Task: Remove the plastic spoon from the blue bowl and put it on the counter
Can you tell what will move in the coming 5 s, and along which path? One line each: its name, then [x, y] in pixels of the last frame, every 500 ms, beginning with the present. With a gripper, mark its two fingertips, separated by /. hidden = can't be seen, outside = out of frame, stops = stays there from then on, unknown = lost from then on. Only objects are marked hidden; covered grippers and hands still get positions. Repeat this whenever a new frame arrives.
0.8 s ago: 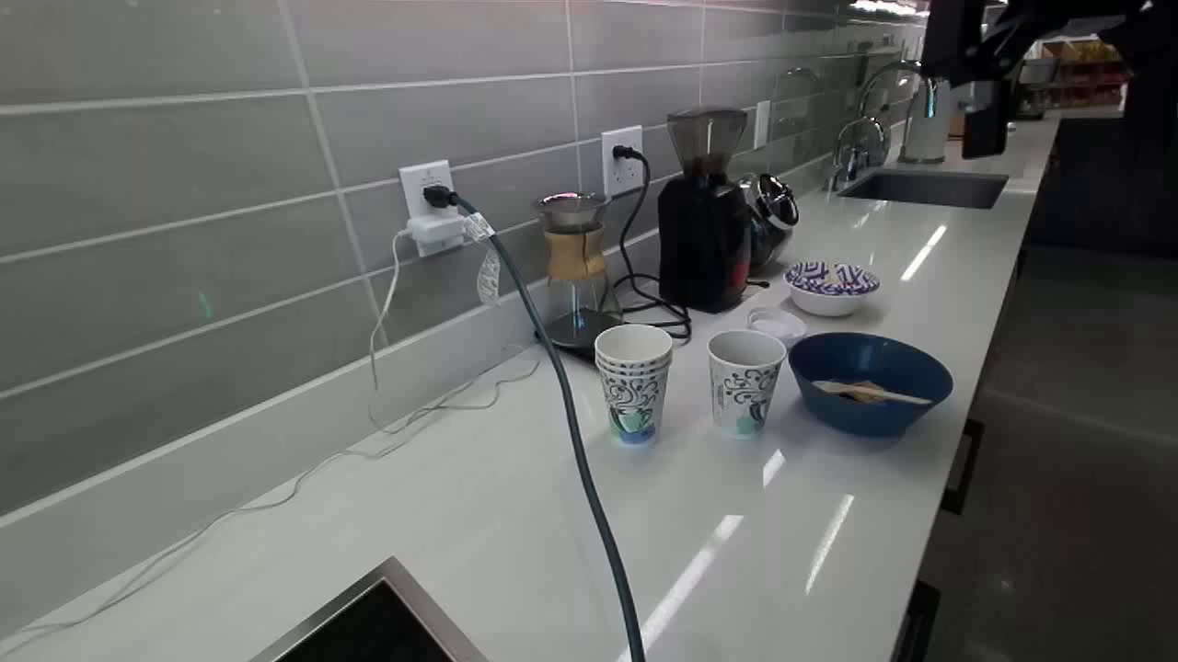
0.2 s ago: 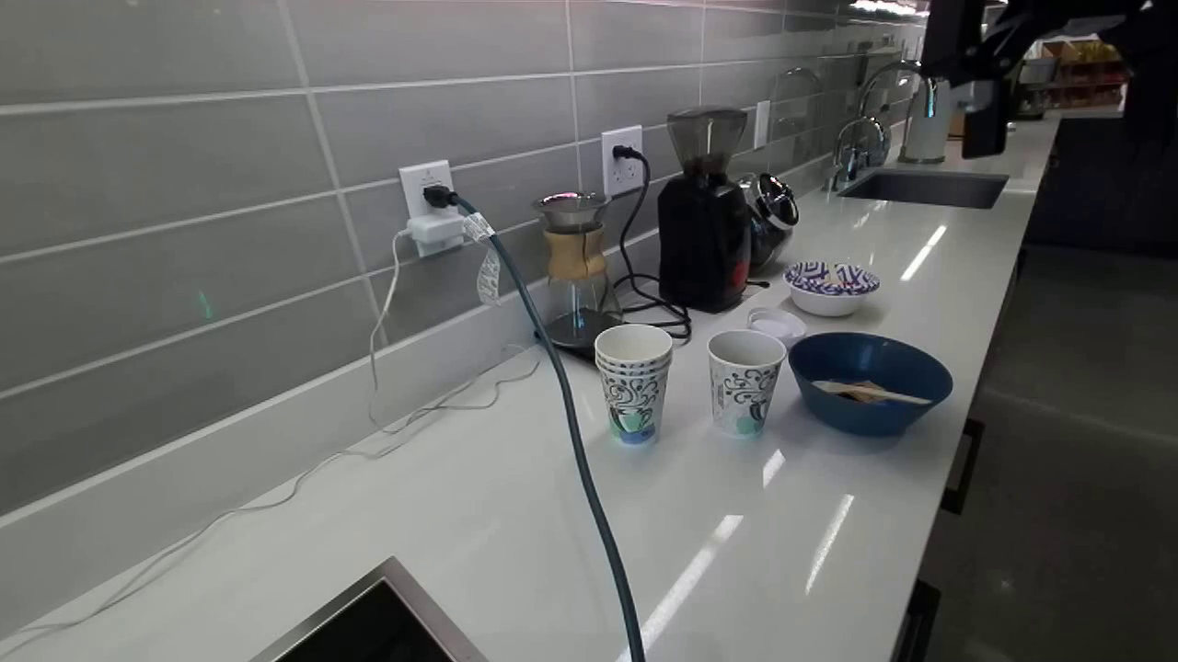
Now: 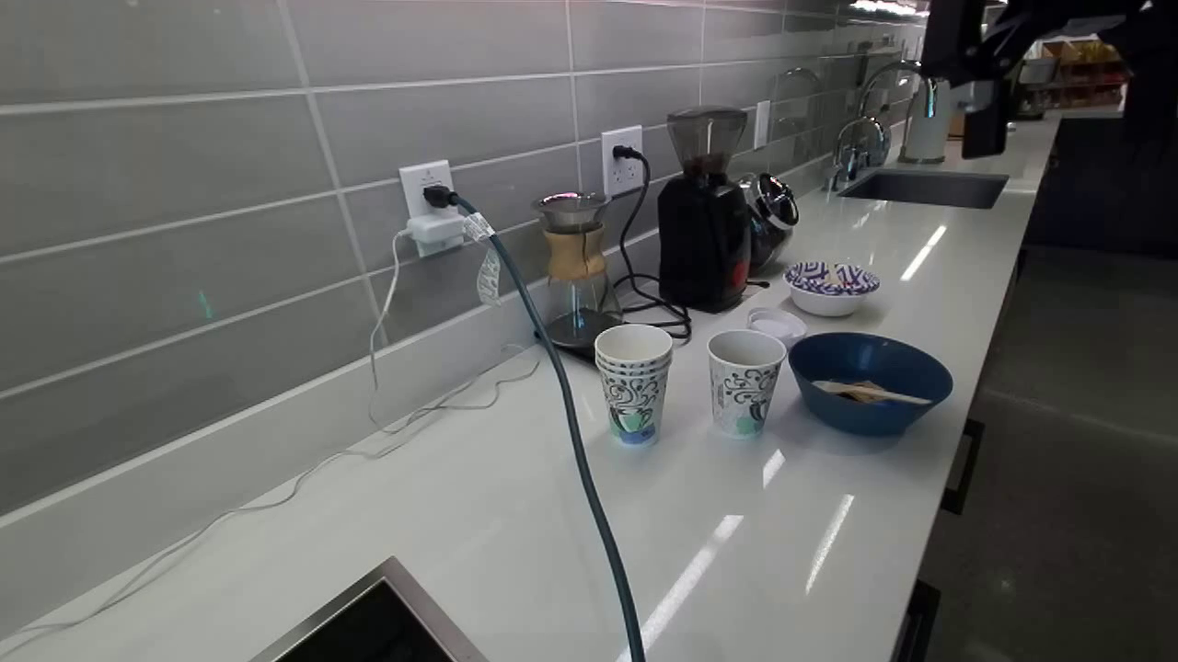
white plastic spoon: [871, 392] [871, 392] [871, 392] [871, 392] [871, 392] [871, 392] [871, 392] [871, 392] [869, 392] [892, 366] [931, 324]
gripper: [1146, 139]/[994, 155] [1047, 178]/[930, 201] [945, 303]/[869, 318] [953, 353]/[887, 363] [945, 347]/[880, 358] [915, 353]/[859, 369] [900, 376]/[859, 391] [897, 388]/[868, 402] [881, 392]/[872, 396] [884, 372]/[876, 375] [926, 316]/[918, 319]

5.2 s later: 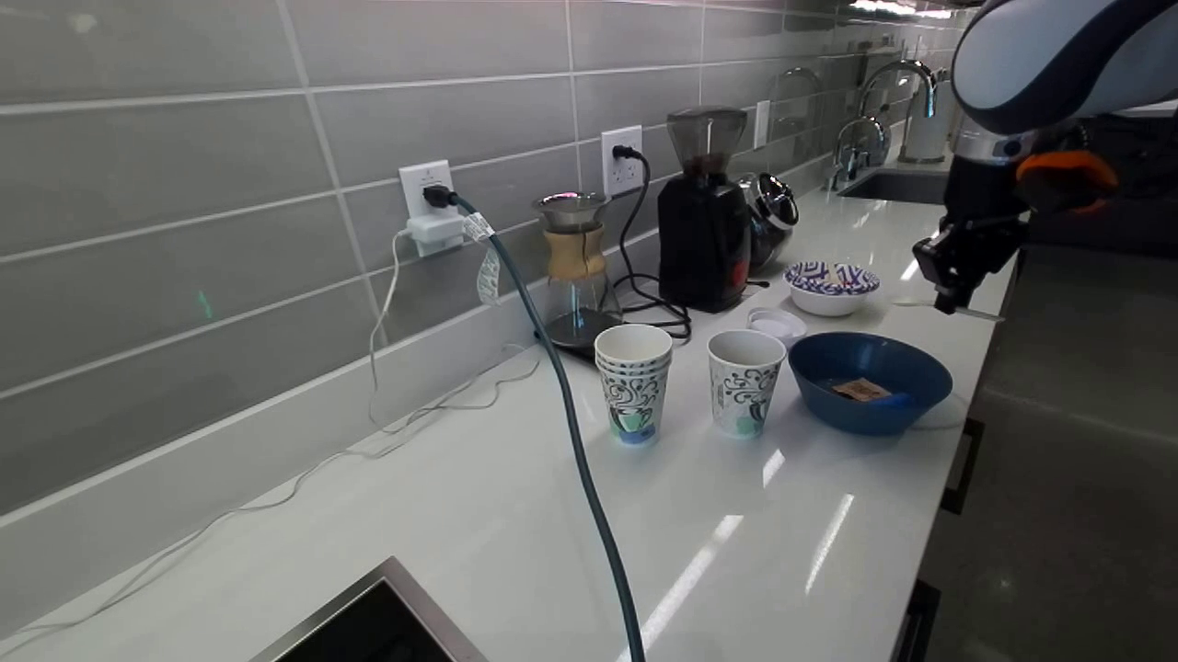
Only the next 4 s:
white plastic spoon: [946, 307] [953, 331] [942, 351] [927, 354] [918, 355] hidden hidden hidden hidden
gripper: [954, 307]/[945, 309] [960, 333]/[951, 335] [950, 350]/[942, 353] [934, 348]/[927, 351] [915, 350]/[908, 353] [916, 333]/[890, 345] [931, 288]/[879, 304] [951, 274]/[900, 286] [1018, 228]/[970, 245]

